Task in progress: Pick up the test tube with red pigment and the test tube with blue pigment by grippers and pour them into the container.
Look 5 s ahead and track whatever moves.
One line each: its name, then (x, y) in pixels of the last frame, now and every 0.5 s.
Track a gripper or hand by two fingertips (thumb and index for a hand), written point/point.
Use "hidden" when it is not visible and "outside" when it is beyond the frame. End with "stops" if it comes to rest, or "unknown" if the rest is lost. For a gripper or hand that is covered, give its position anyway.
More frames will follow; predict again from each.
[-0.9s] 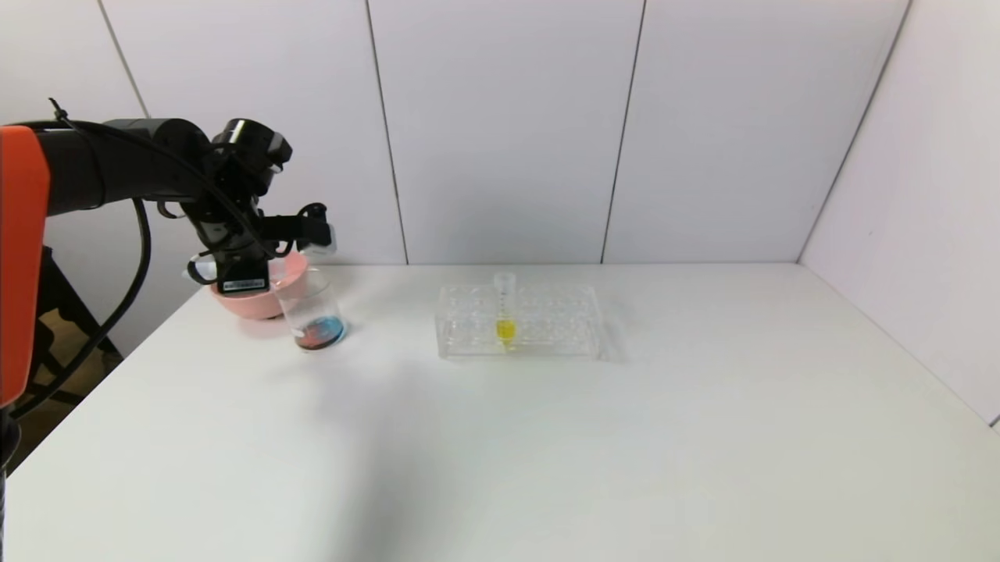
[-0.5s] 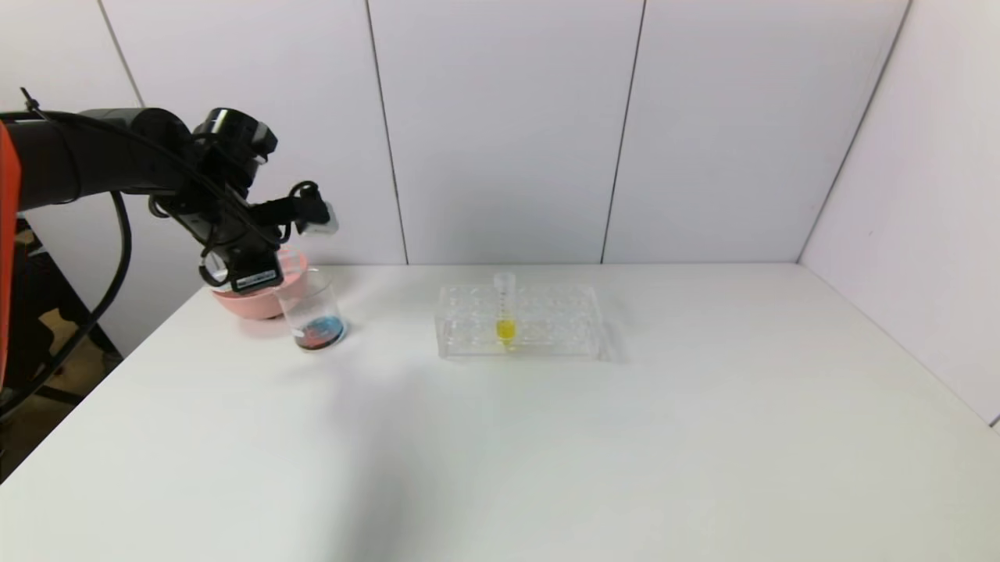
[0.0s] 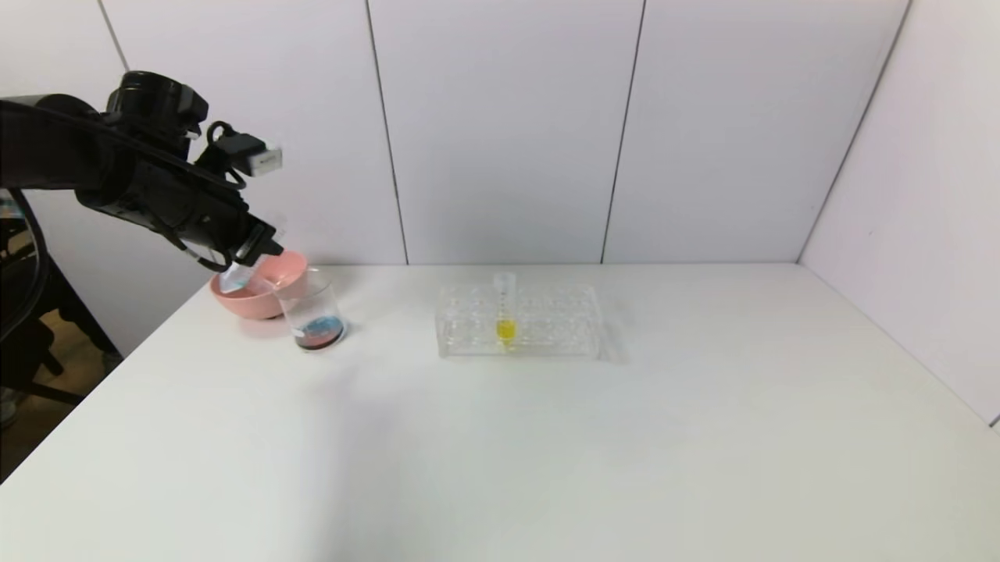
clear test tube with blue pigment residue: (244, 265) (238, 265) (181, 257) (170, 246) (193, 215) (219, 239) (240, 274) (249, 282) stops
robot's left gripper: (261, 240)/(274, 247) (238, 250)/(255, 252) (169, 238)/(190, 236) (163, 223)/(183, 220) (181, 189)/(198, 186) (199, 202)/(216, 200) (199, 209)/(236, 203) (188, 211)/(256, 202) (212, 224)/(278, 222) (183, 218)/(258, 219) (67, 191)/(172, 201)

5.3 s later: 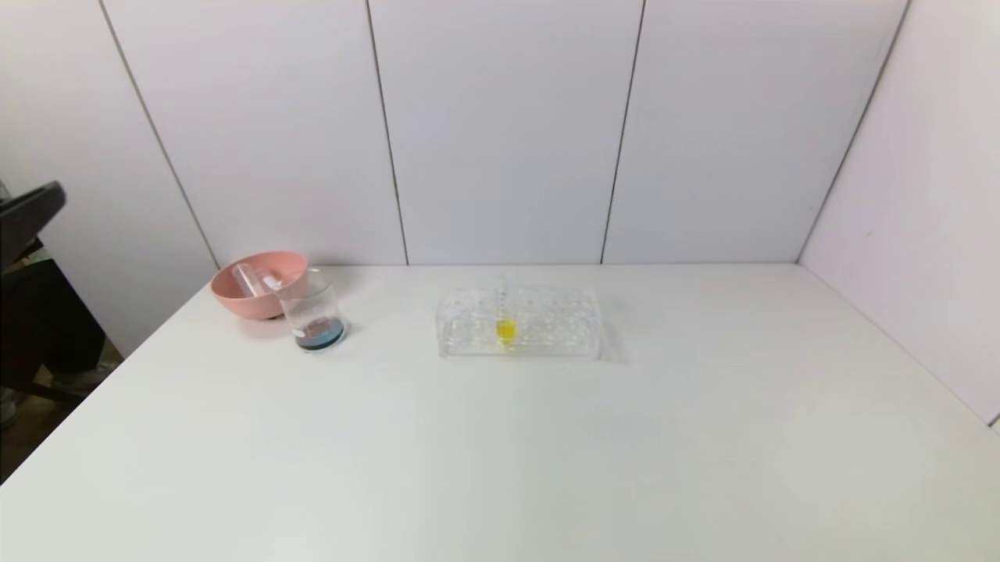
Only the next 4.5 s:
clear test tube with blue pigment residue: (252, 284) (252, 284) (252, 284) (252, 284) (252, 284) (252, 284) (252, 284) (252, 284) (189, 266) (42, 223)
clear empty test tube: (277, 286) (277, 286) (277, 286) (277, 286) (277, 286) (277, 286) (277, 286) (277, 286) (211, 265) (56, 215)
clear beaker with dark liquid: (311, 309) (311, 309) (311, 309) (311, 309) (311, 309) (311, 309) (311, 309) (311, 309) (263, 298) (152, 273)
human hand on the left: outside outside outside outside outside outside outside outside (176, 267)/(223, 251) (22, 219)/(72, 205)
human hand on the right: outside outside outside outside outside outside outside outside (238, 271)/(296, 264) (112, 245)/(170, 244)
robot's left gripper: outside/(50, 189) outside outside outside outside stops

